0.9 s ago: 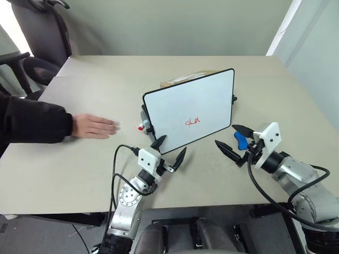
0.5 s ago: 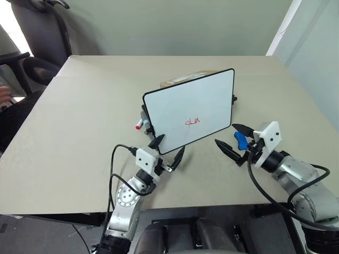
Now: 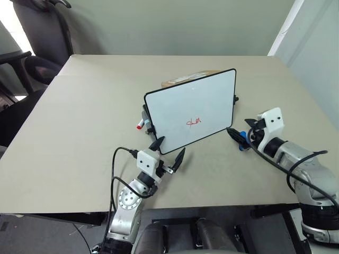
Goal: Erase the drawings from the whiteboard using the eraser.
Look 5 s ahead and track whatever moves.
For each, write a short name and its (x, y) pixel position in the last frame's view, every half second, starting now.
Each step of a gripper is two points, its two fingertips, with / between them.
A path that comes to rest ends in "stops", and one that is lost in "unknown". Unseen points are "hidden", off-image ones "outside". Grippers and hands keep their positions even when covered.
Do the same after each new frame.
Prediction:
blue eraser: (242, 141) (242, 141) (244, 140) (242, 136) (227, 129) (212, 129) (201, 123) (194, 122) (191, 126) (188, 123) (193, 122)
right gripper: (244, 120)/(226, 128) (246, 131)/(233, 135) (246, 135)/(233, 142) (244, 133)/(236, 139) (229, 128)/(222, 132) (214, 128)/(208, 132) (203, 121)/(198, 126) (196, 120)/(190, 126) (193, 124)/(188, 130) (190, 122)/(185, 127) (194, 120)/(189, 126)

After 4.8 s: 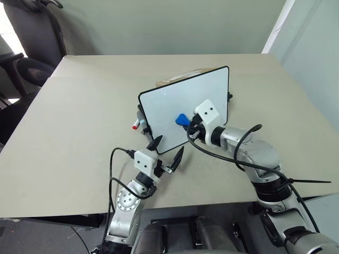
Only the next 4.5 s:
blue eraser: (186, 122) (203, 122) (206, 122) (192, 125) (187, 129) (191, 126) (193, 124) (195, 126) (198, 129) (226, 129)
right gripper: (189, 121)/(183, 126) (203, 120)/(199, 126) (205, 119)/(203, 126) (192, 123)/(190, 130) (188, 126)/(185, 133) (190, 124)/(188, 131) (192, 122)/(190, 129) (194, 124)/(192, 131) (197, 125)/(194, 133) (227, 125)/(223, 132)

